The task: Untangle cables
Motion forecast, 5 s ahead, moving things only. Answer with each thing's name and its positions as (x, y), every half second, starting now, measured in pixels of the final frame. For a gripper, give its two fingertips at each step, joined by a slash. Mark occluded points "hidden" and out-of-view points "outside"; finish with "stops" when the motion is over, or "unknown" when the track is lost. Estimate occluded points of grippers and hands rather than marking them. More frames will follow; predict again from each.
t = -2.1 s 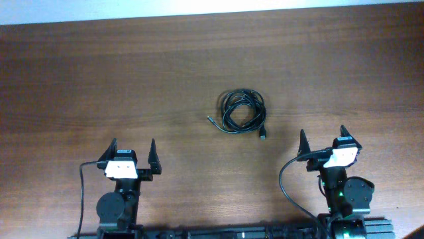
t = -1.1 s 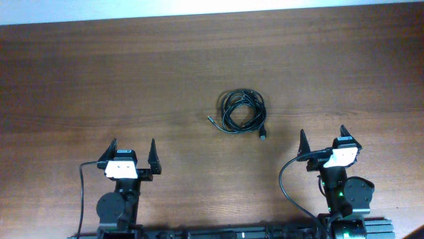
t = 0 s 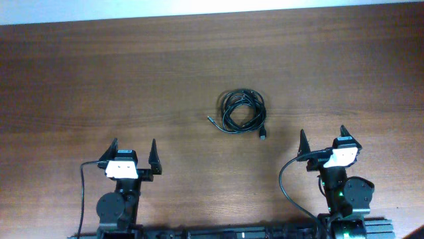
black cable with large plugs: (244, 112) (244, 112) (244, 112) (244, 112) (244, 112) (249, 119) (257, 127) (262, 129) (267, 132) (272, 134) (274, 134)
thin black cable with gold tip: (241, 112) (241, 112) (241, 112) (241, 112) (241, 112) (247, 119) (255, 127) (260, 129) (266, 133) (272, 134) (274, 135)
round coiled black cable: (243, 111) (243, 111) (243, 111) (243, 111) (243, 111) (249, 118) (258, 127) (263, 129) (268, 133) (273, 134) (274, 135)
robot's left gripper: (118, 139)/(153, 140) (122, 137)/(157, 138) (128, 116)/(161, 116) (148, 84)/(180, 88) (223, 84)/(246, 99) (225, 104)/(233, 110) (249, 119)/(249, 119) (256, 121)/(256, 121) (255, 119)/(256, 119) (241, 99)/(254, 107) (273, 102)/(281, 120)
robot's right gripper: (303, 131)/(338, 127) (305, 132)/(339, 130) (302, 122)/(336, 121) (293, 117)/(324, 115) (292, 117)/(323, 115) (292, 118)/(323, 116) (279, 119)/(305, 119) (282, 131)/(289, 132) (288, 135)/(288, 135) (299, 138)/(299, 139) (298, 139)/(299, 139)

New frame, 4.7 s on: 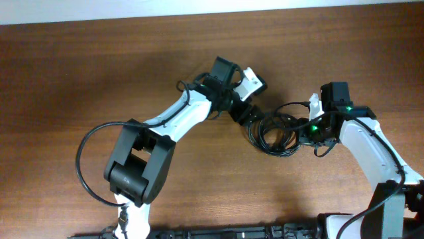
black cable with large plugs: (274, 134) (274, 134) (273, 134) (264, 127) (239, 107) (254, 120) (253, 122) (250, 122) (237, 110) (240, 119) (242, 123)
thin black cable with gold tip: (274, 135) (274, 135) (273, 134) (266, 129) (245, 111) (254, 122) (254, 124) (254, 124) (254, 124) (254, 124) (255, 128)
round coiled black cable: (274, 135) (274, 135) (274, 134) (267, 129) (245, 111) (256, 123) (253, 125) (252, 125) (252, 125) (252, 125) (251, 128)
robot's left gripper: (251, 101)/(263, 116) (273, 103)/(282, 121) (271, 110)/(278, 123) (253, 106)/(253, 106) (216, 88)/(216, 88) (250, 104)/(250, 104) (248, 103)/(248, 104) (226, 105)/(227, 105) (193, 86)/(194, 86) (227, 96)/(242, 100) (230, 101)/(230, 101)
robot's right gripper: (298, 138)/(299, 139) (298, 139)/(299, 139) (298, 139)/(299, 139) (297, 139)/(297, 139) (297, 139)/(297, 139) (275, 119)/(286, 121) (269, 135)/(269, 135) (270, 135)/(270, 135) (270, 135)/(270, 135) (270, 135)/(270, 135) (285, 135)/(285, 135)

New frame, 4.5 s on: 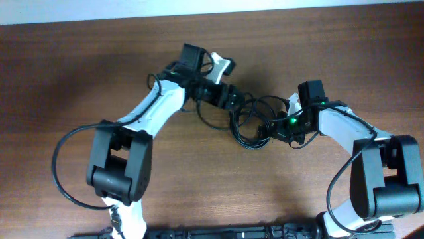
black cable with large plugs: (240, 119) (242, 123) (245, 127) (247, 130) (259, 123) (261, 119) (244, 123) (249, 126) (238, 118) (228, 109) (224, 106)
thin black cable with gold tip: (254, 124) (255, 128) (256, 131) (257, 135) (268, 129) (268, 123) (258, 125) (261, 129) (261, 124) (250, 108) (243, 98)
round coiled black cable: (252, 125) (251, 128) (249, 131) (247, 135) (262, 127) (264, 123) (247, 124) (246, 126) (244, 118) (235, 106) (230, 100)
robot's left gripper: (227, 96)/(242, 100) (230, 101)/(230, 101) (220, 125)/(234, 126) (225, 141)/(236, 139) (255, 122)/(255, 122) (244, 112)/(244, 112) (207, 118)/(207, 118) (226, 112)/(226, 112) (206, 117)/(206, 117) (152, 103)/(152, 103) (172, 108)/(190, 110)
robot's right gripper: (270, 135)/(270, 135) (285, 135)/(285, 135) (288, 129)/(292, 131) (288, 130)/(292, 132) (280, 130)/(285, 132) (286, 132)/(286, 132) (295, 136)/(296, 136) (243, 119)/(256, 117) (269, 120)/(269, 120) (337, 114)/(337, 115) (266, 106)/(292, 108)

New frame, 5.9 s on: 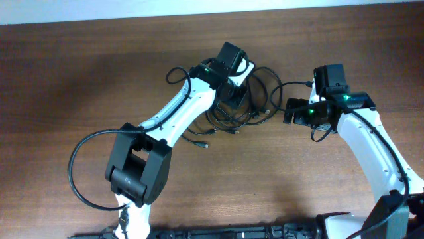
black cable with large plugs: (225, 110) (229, 106) (220, 97) (207, 97) (195, 100) (186, 100) (177, 100) (179, 106) (184, 112) (185, 109) (184, 108)
thin black cable with gold tip: (245, 100) (248, 107) (255, 107) (294, 97) (345, 85) (372, 91) (398, 98) (403, 99) stops
round coiled black cable: (231, 103) (234, 108) (235, 106) (245, 103) (250, 102) (232, 106) (214, 109) (211, 111) stops
robot's left gripper: (236, 93)/(242, 96) (244, 88)/(244, 88) (217, 68)/(217, 68) (137, 76)/(137, 76) (122, 77)/(122, 77) (86, 83)/(86, 83) (142, 62)/(142, 62) (201, 83)/(201, 83) (177, 67)/(203, 83) (143, 68)/(175, 69) (88, 86)/(118, 71)
robot's right gripper: (286, 115)/(317, 122) (277, 88)/(305, 93) (276, 102)/(284, 104) (364, 91)/(364, 91) outside outside outside (359, 57)/(380, 64) (295, 74)/(319, 75) (237, 95)/(258, 86) (183, 130)/(200, 115)

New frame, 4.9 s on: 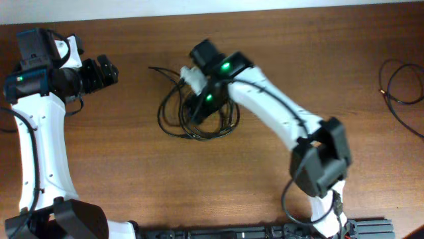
black cable with large plugs: (184, 108) (184, 108) (184, 101) (192, 101) (219, 119) (224, 122) (224, 122) (224, 122) (275, 101) (326, 79) (362, 101)
robot's left gripper: (88, 85)/(118, 71) (81, 89)/(112, 74) (81, 91)/(112, 76) (81, 92)/(112, 77) (81, 92)/(112, 77) (84, 93)/(114, 77) (139, 92)/(171, 96) stops
robot's right gripper: (189, 119)/(207, 105) (169, 133)/(182, 120) (168, 148)/(179, 135) (183, 83)/(183, 83) (238, 42)/(247, 39) (265, 66)/(282, 64) (295, 124)/(314, 123) (253, 112)/(275, 106) (255, 123)/(257, 123) (318, 54)/(319, 54) outside

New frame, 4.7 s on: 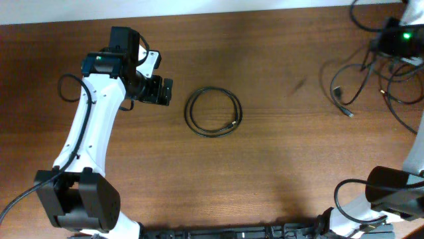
black cable with large plugs: (361, 82) (363, 114) (364, 121) (364, 121) (364, 121) (368, 122) (376, 122) (383, 122) stops
robot's right gripper: (374, 44)/(374, 44) outside (334, 109)/(339, 111) (341, 128)/(343, 129) (330, 104)/(332, 105) (331, 120)/(334, 121) (363, 141)/(366, 143) (271, 110)/(286, 111) (234, 119)/(250, 112) (231, 107)/(245, 100) (228, 117)/(238, 113)

